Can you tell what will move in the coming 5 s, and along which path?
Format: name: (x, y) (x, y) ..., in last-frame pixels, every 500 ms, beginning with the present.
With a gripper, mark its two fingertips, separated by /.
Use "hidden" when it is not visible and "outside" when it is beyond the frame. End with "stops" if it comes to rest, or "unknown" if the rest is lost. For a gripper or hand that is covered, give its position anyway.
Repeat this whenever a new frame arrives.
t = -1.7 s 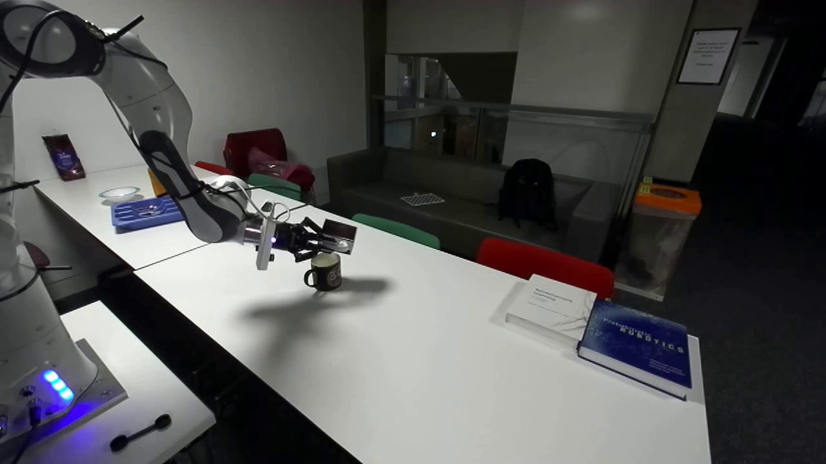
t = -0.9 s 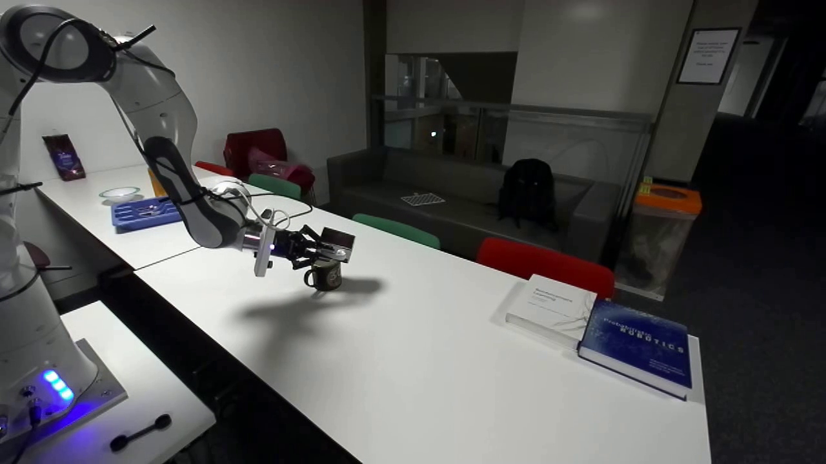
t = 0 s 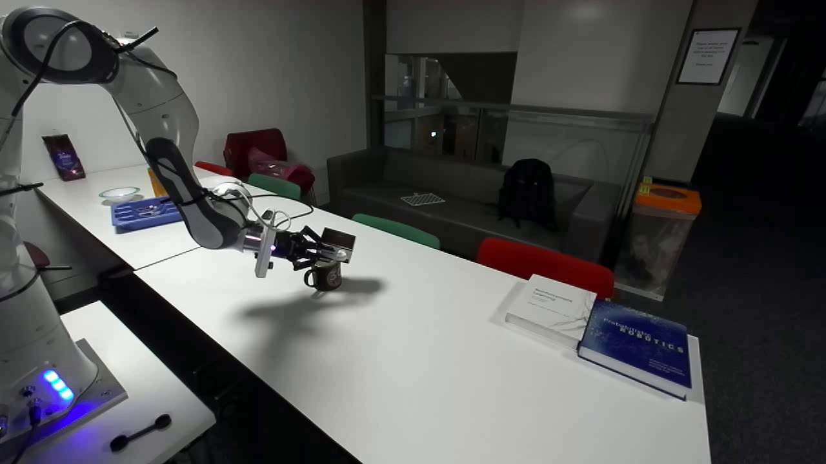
black and white mug: (337, 246) (337, 246) (338, 245) (342, 237) (346, 230) (348, 226) (348, 225) (348, 223) (347, 220) stops
gripper: (334, 253)/(332, 259) (334, 252)/(333, 258) (335, 252)/(333, 257) (340, 243)/(338, 249) (345, 234)/(344, 240) (345, 231)/(344, 238) (344, 231)/(344, 238) (345, 228)/(344, 235) (343, 225)/(343, 231) stops

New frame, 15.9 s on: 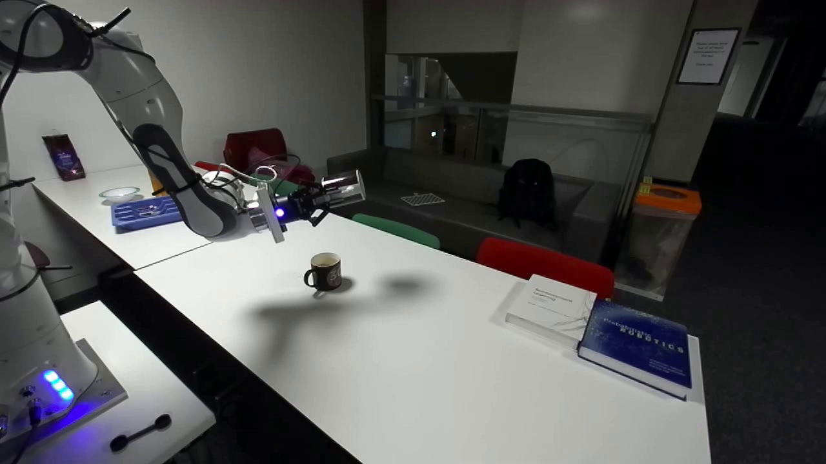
black and white mug: (343, 189) (345, 195) (348, 202) (355, 208) (364, 213) (366, 223) (365, 236) (365, 248) (366, 257) stops
gripper: (341, 191)/(343, 198) (341, 199)/(343, 206) (345, 207)/(345, 214) (353, 214)/(352, 221) (361, 224)/(359, 230) (359, 236)/(355, 240) (356, 250)/(352, 254) (356, 262)/(351, 264) (357, 270)/(352, 272) stops

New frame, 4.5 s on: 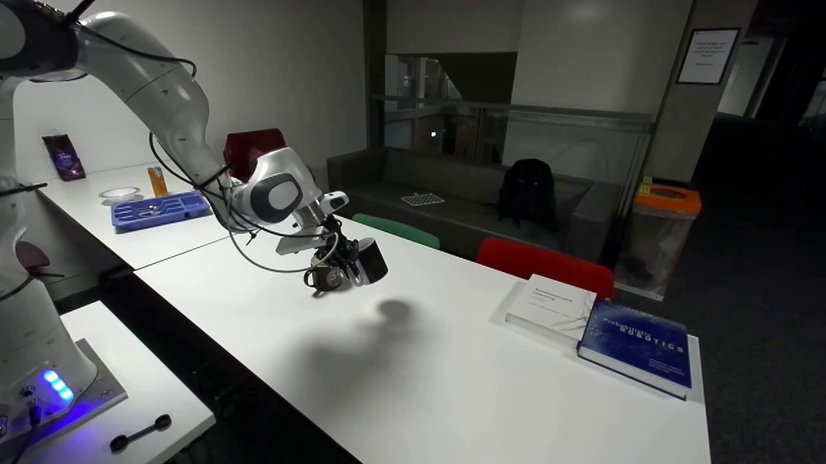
black and white mug: (366, 262) (362, 259) (355, 268) (348, 277) (348, 281) (344, 286) stops
gripper: (357, 276)/(351, 277) (353, 274)/(347, 275) (347, 283)/(341, 283) (339, 293)/(333, 292) (339, 296)/(333, 296) (336, 302)/(330, 301) (335, 305)/(329, 305) (335, 306)/(329, 305) (342, 304)/(327, 302) (356, 293)/(326, 291) (367, 266)/(337, 268)

